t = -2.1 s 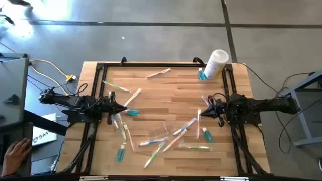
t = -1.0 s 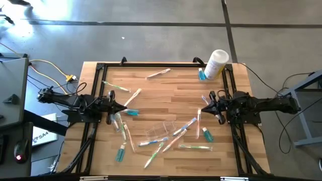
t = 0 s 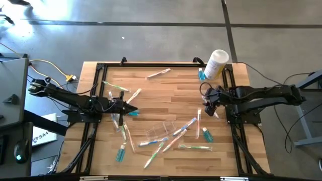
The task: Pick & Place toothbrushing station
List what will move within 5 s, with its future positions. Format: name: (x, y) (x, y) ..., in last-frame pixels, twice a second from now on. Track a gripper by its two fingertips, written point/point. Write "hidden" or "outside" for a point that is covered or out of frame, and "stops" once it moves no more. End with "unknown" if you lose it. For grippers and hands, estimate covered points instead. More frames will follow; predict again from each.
clear plastic holder: (161, 131) (161, 131) (161, 131) (161, 131) (161, 131) (161, 131) (161, 131) (161, 131) (161, 131) (160, 128) (162, 121)
wrapped blue toothbrush: (211, 108) (211, 108) (211, 108) (211, 108) (211, 104) (203, 109) (193, 117) (183, 121) (174, 119) (169, 116) (169, 110)
robot's right gripper: (202, 104)/(205, 99) (208, 103)/(211, 99) (206, 102)/(210, 98) (205, 103)/(208, 100) (206, 100)/(206, 100) (198, 93)/(198, 93) (180, 116)/(180, 116) (175, 122)/(175, 122) (167, 118)/(167, 118) (164, 111)/(164, 111) (165, 102)/(165, 102)

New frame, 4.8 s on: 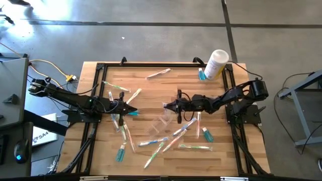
clear plastic holder: (160, 124) (164, 116) (166, 113) (165, 114) (165, 115) (166, 115) (166, 115) stops
wrapped blue toothbrush: (168, 112) (171, 108) (173, 107) (171, 107) (170, 106) stops
robot's left gripper: (138, 110)/(138, 110) (138, 110)/(138, 110) (138, 109)/(138, 109) (138, 110)/(138, 110) (138, 110)/(138, 110) (138, 109)/(138, 109) (137, 110)/(137, 110) (137, 109)/(137, 110) (136, 112)/(136, 119) (133, 127)/(134, 133) (125, 144)/(131, 148)
robot's right gripper: (164, 106)/(164, 106) (170, 98)/(170, 98) (169, 103)/(169, 103) (168, 103)/(168, 103) (167, 102)/(167, 102) (166, 101)/(167, 100) (166, 103)/(167, 100) (171, 101)/(174, 94) (175, 104)/(179, 96) stops

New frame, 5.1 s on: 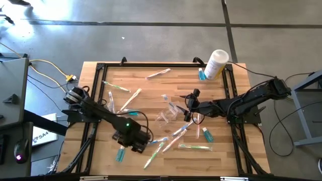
small teal mouthwash bottle: (120, 153) hidden hidden hidden hidden hidden hidden hidden hidden (170, 139) (175, 137)
robot's left gripper: (126, 148)/(133, 151) (120, 151)/(127, 154) (120, 157)/(127, 158) (117, 156)/(124, 156) (113, 154)/(121, 154) (114, 153)/(122, 153) (116, 154)/(122, 154) (121, 151)/(122, 151) (141, 138)/(142, 140) (171, 138)/(171, 140) (183, 137)/(183, 139)
robot's right gripper: (176, 105)/(179, 97) (176, 108)/(179, 99) (180, 120)/(180, 111) (183, 129)/(182, 119) (183, 129)/(183, 120) (184, 130)/(183, 121) (184, 130)/(183, 121) (186, 130)/(185, 121) (187, 131)/(187, 123) (187, 136)/(186, 127) (198, 140)/(195, 130)

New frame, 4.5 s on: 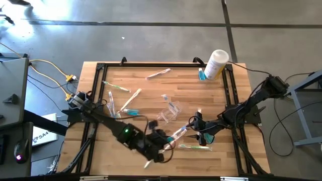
small teal mouthwash bottle: (170, 139) (175, 137) (181, 135) (182, 134) (183, 134) (182, 135) (182, 135) (183, 134) (183, 129) (179, 113) (173, 110)
robot's left gripper: (171, 138)/(171, 140) (183, 137)/(183, 139) (186, 136)/(186, 138) (183, 136)/(183, 138) (183, 137)/(183, 139) (183, 137)/(183, 139) (184, 135)/(183, 137) (184, 134)/(183, 139) (178, 128)/(178, 137) (161, 116)/(164, 125) (158, 117)/(162, 125)
robot's right gripper: (187, 136)/(186, 127) (198, 140)/(195, 130) (199, 135)/(197, 124) (196, 137)/(195, 126) (189, 138)/(186, 128) (186, 140)/(183, 130) (185, 138)/(183, 132) (185, 137)/(184, 133) (185, 132)/(184, 128) (178, 114)/(178, 110) (171, 110)/(172, 107)

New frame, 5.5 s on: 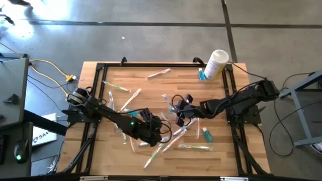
robot's left gripper: (158, 117)/(162, 125) (158, 117)/(162, 125) (158, 117)/(162, 125) (158, 117)/(162, 125) (158, 118)/(162, 126) (158, 119)/(161, 127) (153, 127)/(155, 136) (153, 130)/(155, 138) (155, 135)/(156, 143) (155, 137)/(155, 142) (155, 139)/(155, 139)
robot's right gripper: (172, 110)/(173, 107) (172, 114)/(173, 111) (172, 113)/(173, 110) (172, 114)/(173, 111) (172, 114)/(173, 109) (174, 115)/(175, 108) (188, 126)/(187, 120) (192, 132)/(191, 126) stops

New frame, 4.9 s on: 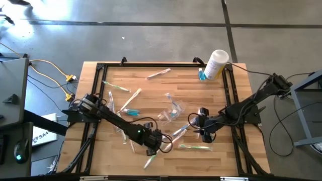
wrapped blue toothbrush: (154, 142) (160, 142) (176, 150) (176, 127) (166, 118) (164, 110) (165, 111) (167, 112) (167, 113) (168, 114) (168, 116)
robot's left gripper: (155, 140)/(156, 140) (159, 143)/(159, 143) (175, 147)/(175, 147) (175, 124)/(175, 124) (165, 118)/(165, 118) (164, 109)/(164, 109) (166, 111)/(166, 111) (166, 112)/(166, 112) (166, 114)/(166, 114) (166, 112)/(166, 114) (170, 114)/(169, 121)
robot's right gripper: (193, 131)/(193, 126) (195, 131)/(195, 125) (197, 134)/(197, 128) (201, 140)/(200, 133) (200, 141)/(200, 134) (199, 139)/(198, 133) (198, 139)/(198, 133) (198, 139)/(198, 133) (198, 139)/(198, 133) (198, 140)/(197, 133) (196, 141)/(195, 135)

